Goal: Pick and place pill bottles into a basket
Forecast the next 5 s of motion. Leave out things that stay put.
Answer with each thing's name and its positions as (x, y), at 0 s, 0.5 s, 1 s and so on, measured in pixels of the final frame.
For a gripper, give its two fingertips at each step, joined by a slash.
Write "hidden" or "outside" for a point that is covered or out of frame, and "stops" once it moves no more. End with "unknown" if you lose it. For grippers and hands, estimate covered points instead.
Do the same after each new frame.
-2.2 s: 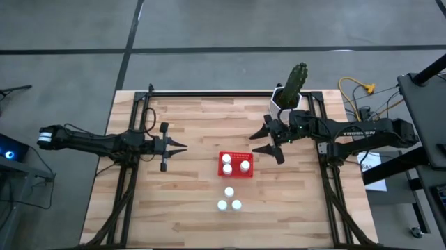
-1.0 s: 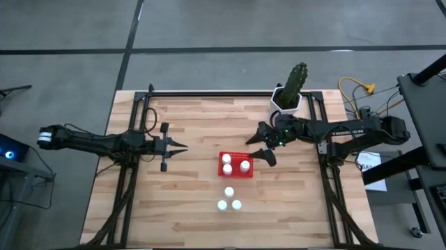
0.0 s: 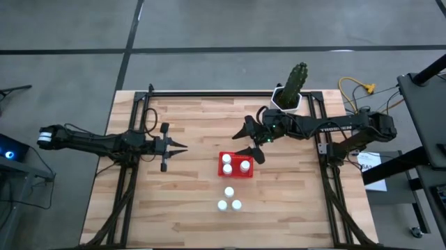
robot's right gripper: (235, 153)/(232, 139) (235, 151)/(234, 138) (237, 153)/(236, 141) (238, 149)/(240, 135) (241, 171)/(237, 154) (240, 174)/(237, 156) (239, 181)/(237, 164) (237, 188)/(234, 170) (237, 198)/(234, 180) (233, 199)/(230, 181) (232, 200)/(229, 183)

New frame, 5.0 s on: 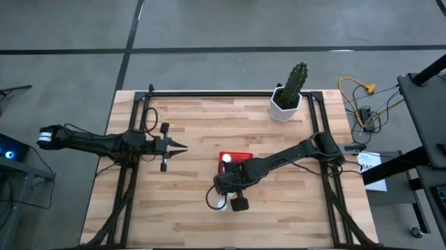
white pill bottle: (229, 192) (229, 192) (230, 192) (230, 193) hidden hidden hidden hidden hidden hidden (236, 163)
robot's right gripper: (232, 200)/(229, 183) (230, 200)/(226, 183) (230, 199)/(227, 182) (230, 200)/(227, 183) (230, 198)/(228, 186) (230, 196)/(229, 189) (229, 196)/(228, 189) (228, 176)/(227, 169) (232, 158)/(232, 151) (235, 160)/(235, 153) (237, 164)/(237, 157)

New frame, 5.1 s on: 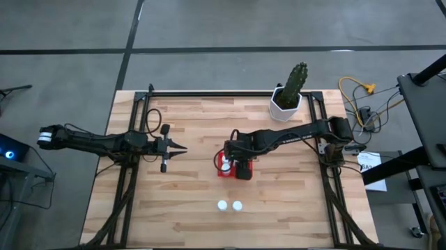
robot's left gripper: (187, 149)/(187, 151) (187, 149)/(187, 151) (187, 149)/(187, 151) (187, 149)/(187, 151) (187, 149)/(187, 151) (187, 149)/(187, 151) (187, 149)/(187, 151) (187, 152)/(186, 154) (190, 158)/(190, 160) (201, 170)/(201, 171) (213, 182)/(210, 187)
robot's right gripper: (236, 164)/(237, 158) (235, 163)/(235, 156) (236, 163)/(236, 157) (236, 164)/(236, 158) (236, 165)/(236, 157) (235, 164)/(235, 156) (233, 147)/(233, 140) (248, 124)/(248, 124) (259, 124)/(259, 124) (262, 132)/(262, 131) (262, 132)/(262, 132)

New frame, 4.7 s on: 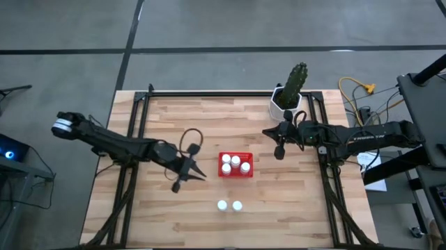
robot's left gripper: (206, 177)/(205, 179) (214, 183)/(209, 192) (215, 199)/(209, 208) (218, 205)/(212, 214) (220, 199)/(214, 209) (222, 198)/(215, 211) (223, 196)/(216, 209) (226, 197)/(219, 210) (227, 199)/(221, 212) (228, 201)/(221, 214) (228, 203)/(221, 215)

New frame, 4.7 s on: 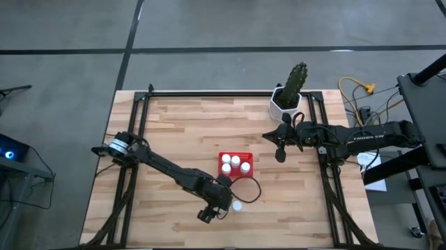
white pill bottle: (222, 206) hidden hidden hidden hidden hidden (236, 172) stops
robot's left gripper: (228, 203)/(221, 215) (228, 203)/(221, 215) (227, 204)/(222, 214) (227, 206)/(223, 212) (228, 203)/(224, 209) (237, 177)/(233, 184) (240, 168)/(237, 175) stops

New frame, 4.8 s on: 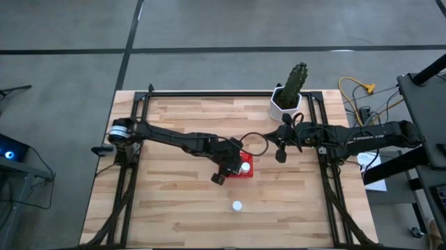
robot's left gripper: (241, 166)/(237, 173) (240, 167)/(237, 173) (240, 167)/(236, 173) (241, 167)/(238, 173) (240, 165)/(237, 173) (241, 164)/(238, 172) (239, 153)/(236, 160) (228, 149)/(227, 150) (202, 153)/(202, 153) (186, 151)/(186, 151) (180, 152)/(180, 153)
robot's right gripper: (263, 137)/(263, 136) (263, 137)/(263, 136) (263, 137)/(263, 136) (263, 137)/(263, 136) (263, 137)/(263, 137) (263, 137)/(263, 136) (263, 137)/(263, 136) (263, 138)/(263, 138) (262, 137)/(262, 137) (260, 140)/(260, 139) (265, 157)/(265, 157)

